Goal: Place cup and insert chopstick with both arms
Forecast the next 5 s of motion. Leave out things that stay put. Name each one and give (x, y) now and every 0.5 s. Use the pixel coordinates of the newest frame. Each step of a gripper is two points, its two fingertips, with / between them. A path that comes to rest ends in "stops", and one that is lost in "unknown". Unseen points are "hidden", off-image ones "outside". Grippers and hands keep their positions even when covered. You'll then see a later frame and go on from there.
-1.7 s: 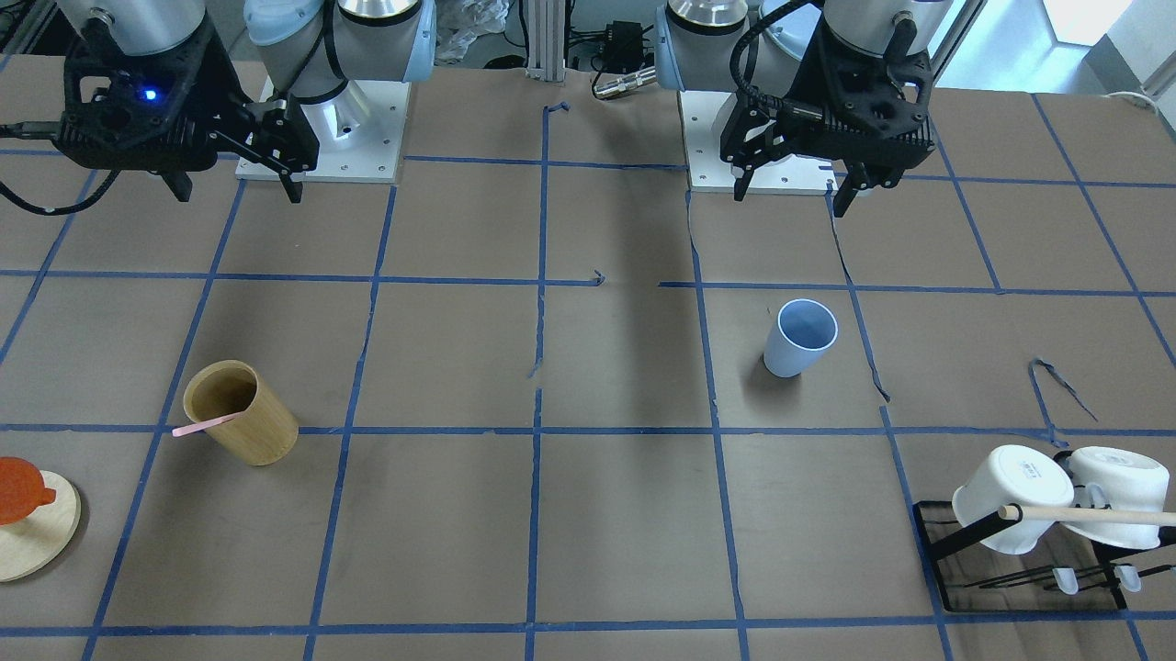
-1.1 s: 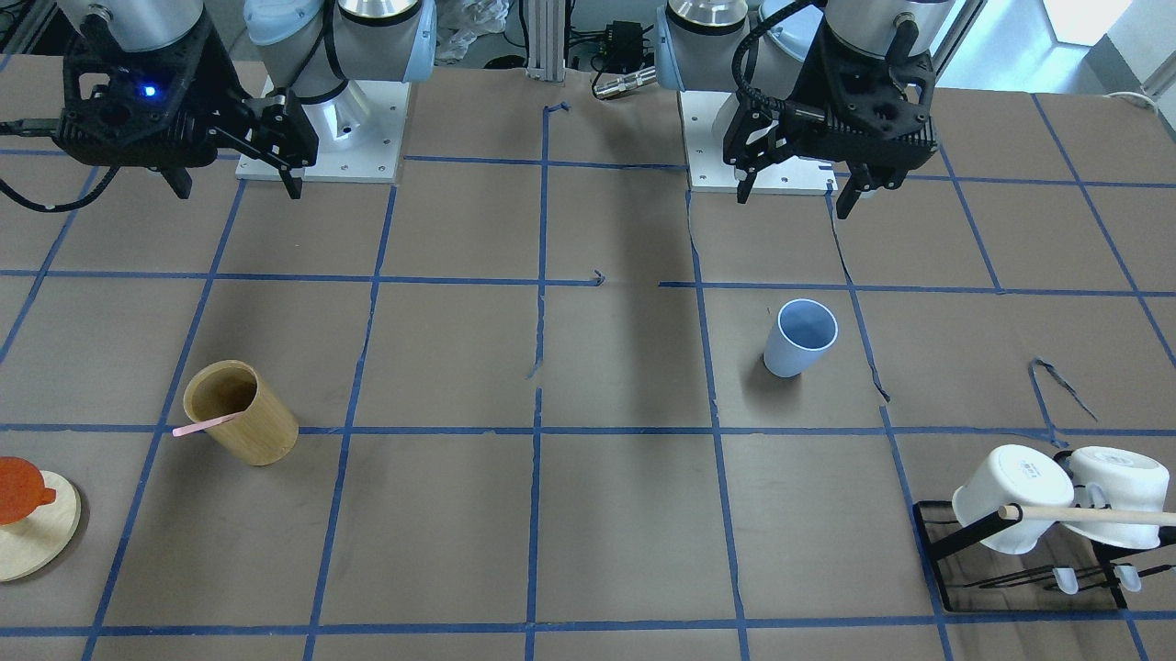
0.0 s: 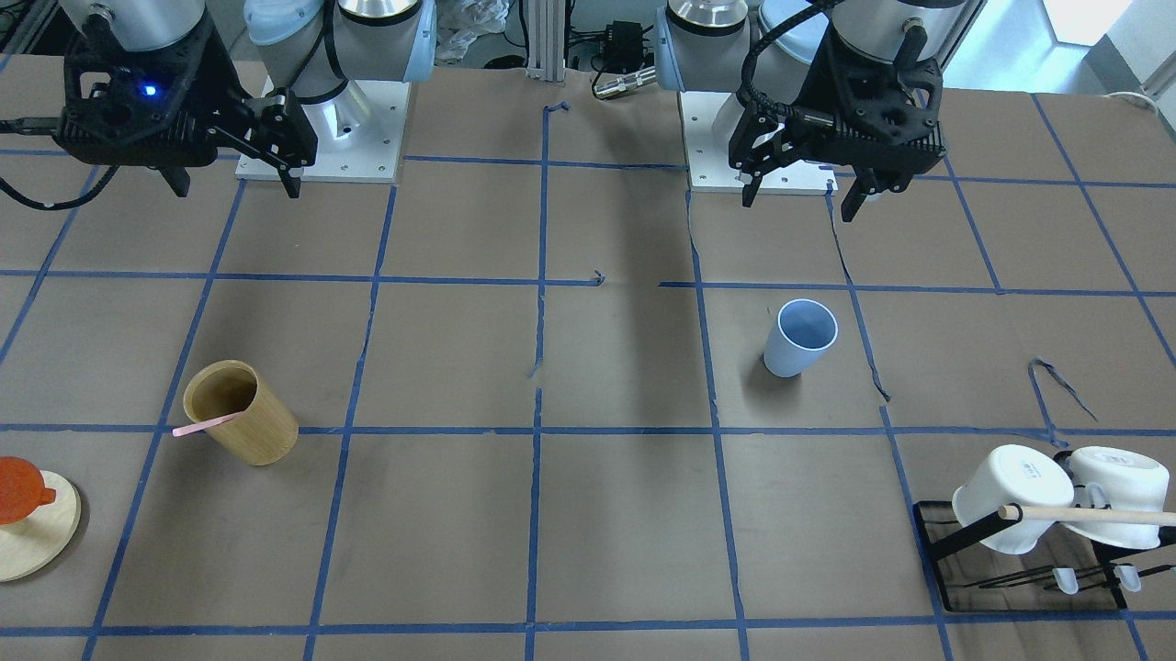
light blue cup: (799, 338) (799, 338) (799, 338) (799, 338) (799, 338) (799, 338) (799, 338) (786, 345) (689, 398) (593, 451) (551, 445)
robot's left gripper: (840, 215)/(749, 203) (841, 214)/(751, 203) (842, 214)/(751, 202) (842, 214)/(751, 202) (840, 234)/(752, 223) (823, 314)/(749, 307) (814, 330)/(758, 325) (782, 338)/(773, 337) (735, 374)/(731, 374) (588, 448)/(584, 448) (521, 442)/(517, 442)
robot's right gripper: (297, 197)/(197, 196) (296, 199)/(196, 199) (297, 199)/(197, 199) (296, 199)/(196, 199) (263, 241)/(161, 243) (196, 335)/(96, 337) (241, 408)/(152, 413) (246, 429)/(181, 434) (214, 434)/(185, 435) stops

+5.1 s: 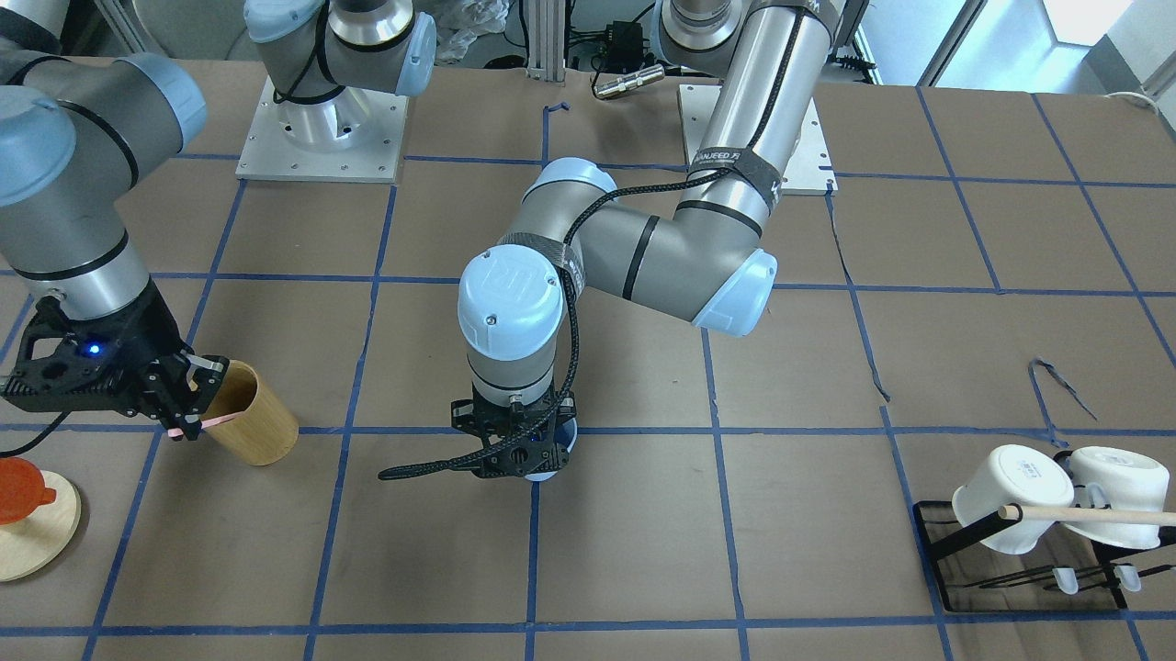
pink chopstick: (217, 420) (180, 394) (144, 368) (183, 360) (324, 379) (426, 389) (473, 400) (490, 413) (507, 426) (504, 447) (503, 450)
robot's left gripper: (525, 437)/(512, 438) (594, 421)/(520, 426) (680, 230)/(593, 234) (729, 197)/(645, 194) (830, 234)/(740, 232) (835, 229)/(744, 224) (829, 222)/(739, 216) (828, 216)/(739, 209) stops
robot's right gripper: (205, 433)/(191, 433) (186, 431)/(177, 431) (139, 397)/(130, 398) (104, 347)/(92, 347) (299, 379)/(288, 380) (433, 386)/(423, 387) (468, 390)/(459, 390) (495, 412)/(486, 413) (498, 417)/(489, 418) (508, 407)/(465, 409) (485, 359)/(393, 356)

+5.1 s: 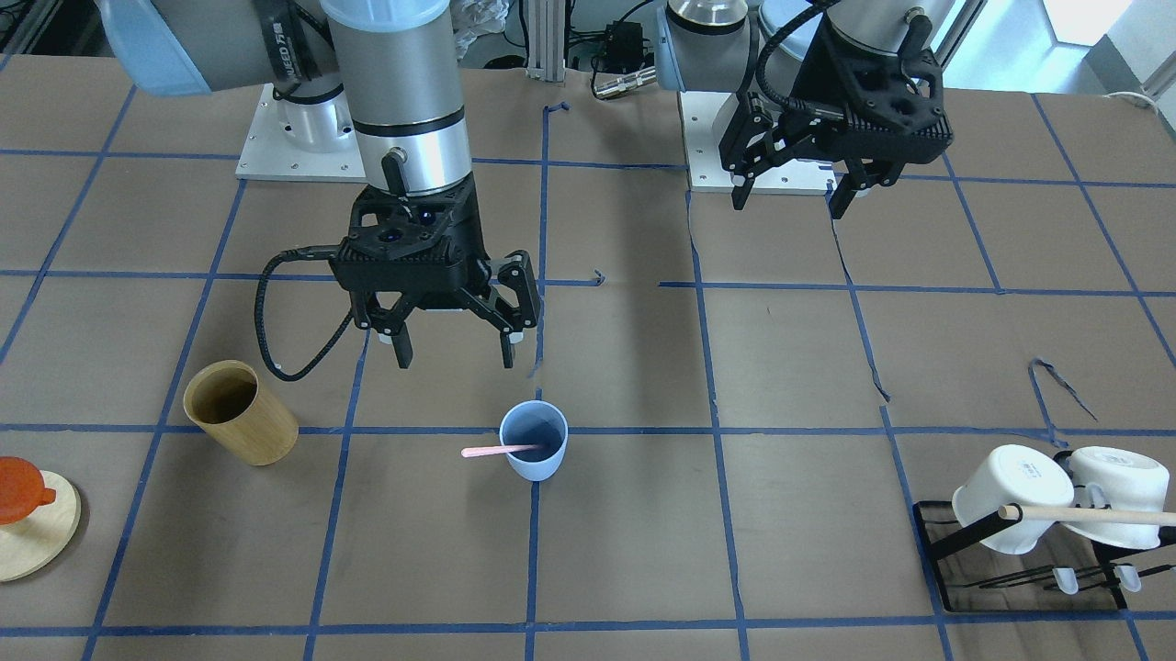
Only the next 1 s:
robot's right gripper: (452, 350)/(360, 342) (333, 293)/(244, 278) (320, 245)/(230, 235)

